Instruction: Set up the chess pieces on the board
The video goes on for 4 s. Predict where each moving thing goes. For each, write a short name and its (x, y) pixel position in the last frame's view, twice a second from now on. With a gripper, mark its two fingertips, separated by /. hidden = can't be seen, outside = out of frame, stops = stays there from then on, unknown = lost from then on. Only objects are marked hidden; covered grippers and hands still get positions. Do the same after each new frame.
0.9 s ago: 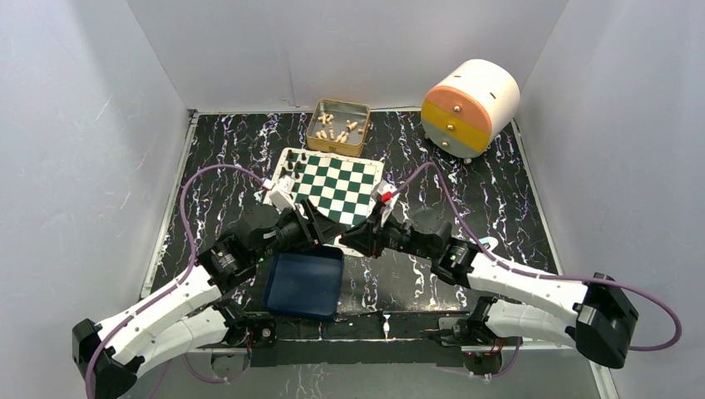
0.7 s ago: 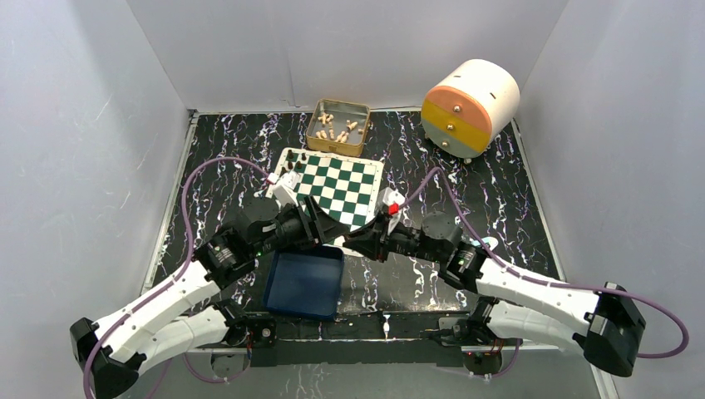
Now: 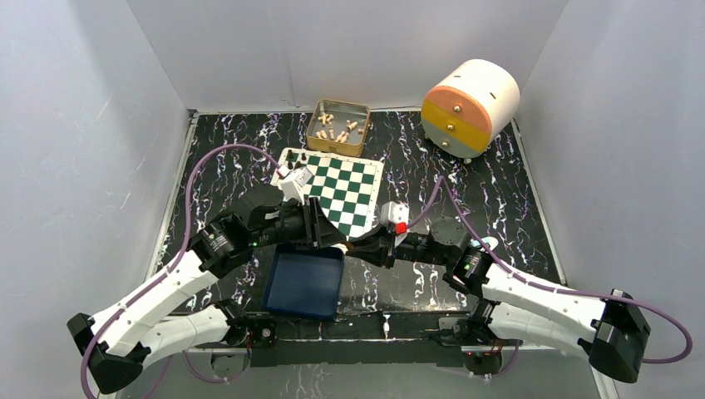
dark brown chess piece: (348, 245) (346, 239) hidden hidden (281, 175) stops
left gripper: (347, 239)/(344, 244) (344, 234)/(342, 238) (325, 193)/(320, 200) (299, 178)/(294, 183) (284, 169)/(278, 172) stops
right gripper: (349, 242)/(347, 252) (350, 234)/(344, 259) (369, 226)/(356, 261) stops

